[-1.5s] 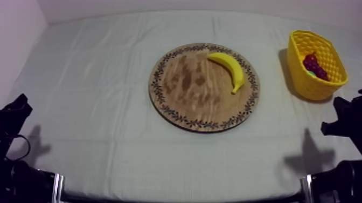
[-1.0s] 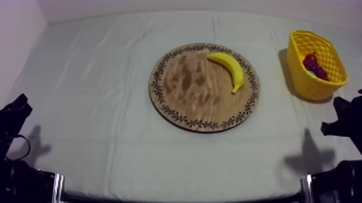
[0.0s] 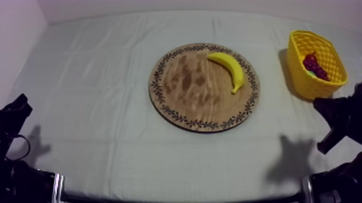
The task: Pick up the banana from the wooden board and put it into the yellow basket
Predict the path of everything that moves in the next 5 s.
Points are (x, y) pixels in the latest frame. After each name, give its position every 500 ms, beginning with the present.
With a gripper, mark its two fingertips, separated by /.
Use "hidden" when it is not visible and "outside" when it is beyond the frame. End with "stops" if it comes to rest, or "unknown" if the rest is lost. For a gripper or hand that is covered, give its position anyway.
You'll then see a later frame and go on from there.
yellow banana: (231, 67) (231, 67) (231, 67) (231, 67) (231, 67) (231, 67) (231, 67) (231, 67) (232, 67) (233, 62) (236, 49)
robot's right gripper: (317, 101)/(317, 101) (312, 57)/(312, 57) (275, 29)/(275, 29) (252, 29)/(253, 28) (238, 38)/(264, 19) (230, 50)/(258, 30) (225, 61)/(252, 43) (217, 69)/(243, 53) (217, 72)/(241, 58) (224, 69)/(234, 62) (226, 55)/(236, 48)

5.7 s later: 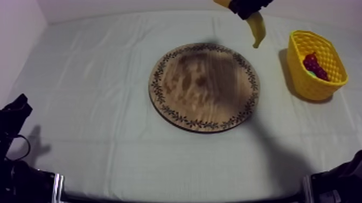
yellow banana: (248, 16) (285, 21) (322, 27) (350, 33) (337, 44) (325, 54) (319, 59) stops
robot's right gripper: (241, 13)/(252, 6) (271, 7)/(282, 2) (328, 19)/(339, 16) (345, 29)/(355, 29) (325, 41)/(336, 40) (312, 53)/(329, 52) (310, 49)/(336, 48) (323, 43)/(340, 43) (343, 55)/(348, 55) (346, 74)/(347, 74) (343, 90)/(343, 90)

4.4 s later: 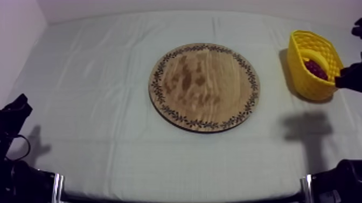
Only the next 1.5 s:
robot's right gripper: (346, 72)/(347, 72) (345, 87)/(345, 87) (334, 101)/(335, 101) (333, 99)/(333, 99)

